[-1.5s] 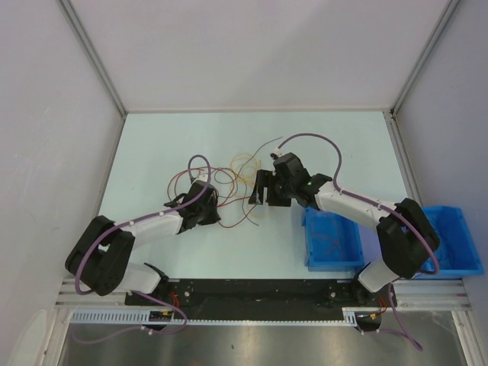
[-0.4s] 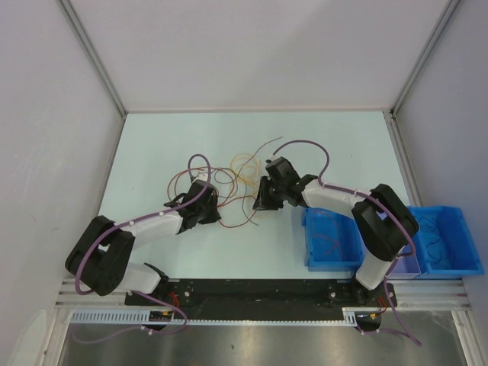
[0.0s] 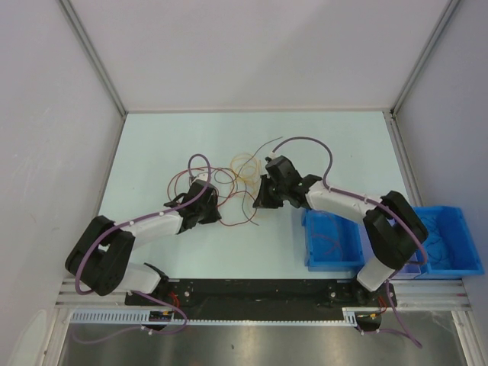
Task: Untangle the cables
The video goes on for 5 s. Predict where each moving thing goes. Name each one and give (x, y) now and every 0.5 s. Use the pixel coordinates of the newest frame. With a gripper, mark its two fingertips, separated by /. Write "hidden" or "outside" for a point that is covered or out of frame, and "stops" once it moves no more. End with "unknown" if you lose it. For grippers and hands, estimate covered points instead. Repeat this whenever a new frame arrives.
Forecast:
red cable: (236, 207) (242, 205) (248, 202) (252, 184) (291, 149) (344, 152) (360, 168) (352, 187) (337, 210) (327, 228) (327, 235)
robot's left gripper: (219, 215)/(219, 215) (226, 211)/(226, 211) (226, 209)/(229, 209) (218, 214)/(226, 212) stops
robot's right gripper: (255, 206)/(255, 206) (265, 210)/(265, 210) (268, 209)/(268, 209) (272, 179)/(272, 179) (310, 141)/(310, 141) (368, 140)/(368, 140) (388, 159)/(388, 159) (378, 181)/(378, 181) (348, 212)/(348, 212) (333, 227)/(333, 227) (324, 232)/(324, 232)

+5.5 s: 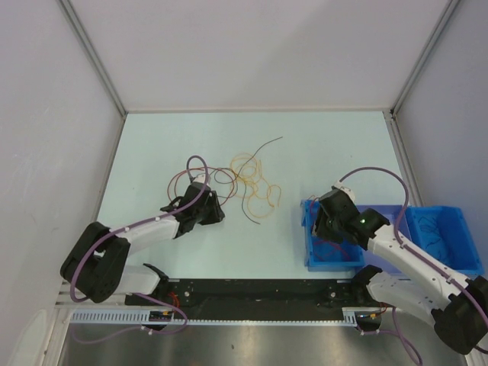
robot's left gripper: (216, 216)/(223, 214) (216, 215)/(224, 213) (215, 214)/(222, 212) (215, 193)/(224, 192) (217, 193)/(225, 192) (219, 195)/(227, 194) (221, 196)/(229, 195) (223, 198)/(232, 198) (221, 198)/(232, 197) (227, 197)/(234, 197) (230, 199)/(230, 199)
robot's right gripper: (312, 232)/(322, 236) (298, 182)/(319, 187) (259, 197)/(281, 194) (264, 187)/(291, 185) (262, 195)/(289, 190) (262, 198)/(288, 192) (263, 198)/(289, 193) stops

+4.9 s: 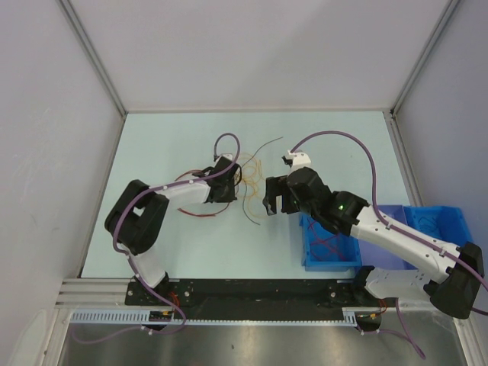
red cable: (207, 192) (210, 191) (233, 167) (264, 187) (271, 193) (271, 193) (271, 193) (271, 193) (271, 193) (270, 189) (266, 165)
robot's left gripper: (230, 198)/(230, 198) (230, 188)/(230, 188) (227, 128)/(228, 128) (229, 152)/(236, 155) (234, 196)/(250, 198) (216, 212)/(231, 213) (213, 220)/(226, 220) stops
robot's right gripper: (265, 201)/(290, 196) (267, 200)/(292, 194) (269, 197)/(294, 192) (279, 186)/(302, 182) (275, 195)/(299, 195) (264, 213)/(281, 212) (250, 208)/(263, 207) (253, 205)/(262, 204) (255, 204)/(258, 203) (261, 201)/(261, 201) (264, 147)/(264, 147)

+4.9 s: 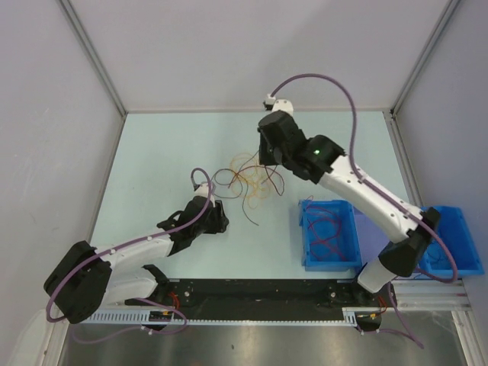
red cable: (264, 169) (283, 143) (362, 128) (360, 145) (382, 170) (374, 191) (328, 195) (322, 210) (318, 220) (321, 228) (327, 232)
robot's left gripper: (217, 220)/(227, 220) (217, 221)/(227, 221) (218, 221)/(228, 221) (218, 220)/(228, 221) (219, 221)/(228, 221) (218, 221)/(227, 221) (218, 221)/(227, 221) (218, 221)/(226, 221) (218, 219)/(227, 219) (218, 219)/(227, 219) (234, 219)/(243, 221)
robot's right gripper: (262, 152)/(262, 152) (286, 116)/(286, 116) (357, 82)/(357, 82) (360, 101)/(360, 101) (414, 110)/(414, 110) (382, 144)/(382, 144) (325, 151)/(325, 151) (331, 169)/(331, 169) (323, 190)/(323, 190) (327, 207)/(327, 207) (343, 207)/(343, 207)

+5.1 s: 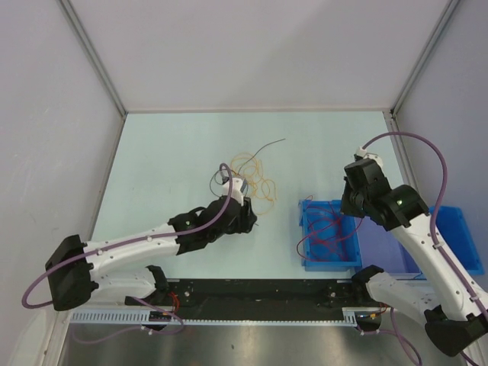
red cable: (329, 232) (332, 232) (331, 229) (328, 223) (326, 221) (326, 227) (327, 233) (329, 233) (331, 228) stops
robot's left gripper: (246, 215)/(256, 217) (272, 214)/(287, 224) (299, 229)/(306, 236) (319, 234)/(319, 234) (319, 234)/(319, 234) (319, 231)/(319, 231) (323, 222)/(323, 222) (327, 221)/(327, 221) (328, 219)/(328, 219) (314, 225)/(314, 225) (296, 217)/(296, 217)
robot's right gripper: (345, 207)/(345, 207) (349, 204)/(349, 204) (349, 204)/(349, 204) (329, 198)/(329, 198) (320, 210)/(320, 210) (328, 223)/(328, 223) (333, 229)/(333, 229) (328, 222)/(341, 231) (338, 196)/(362, 211) (337, 194)/(362, 209) (335, 180)/(360, 192)

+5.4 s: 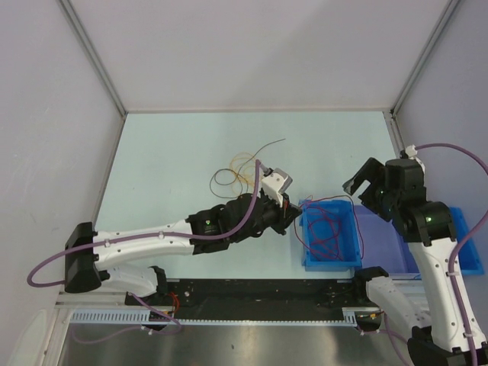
red cable: (329, 227) (329, 227) (329, 227) (329, 227) (330, 227) (329, 229) (328, 230) (324, 222) (317, 218) (316, 220) (319, 228)
robot's right gripper: (346, 185)/(370, 202) (340, 188)/(354, 201) (339, 188)/(348, 195) (337, 194)/(339, 196) (335, 194)/(338, 197) (332, 198)/(334, 199) (333, 198)/(333, 198) (324, 186)/(324, 186) (307, 187)/(307, 187) (312, 185)/(312, 185) (330, 216)/(330, 216)

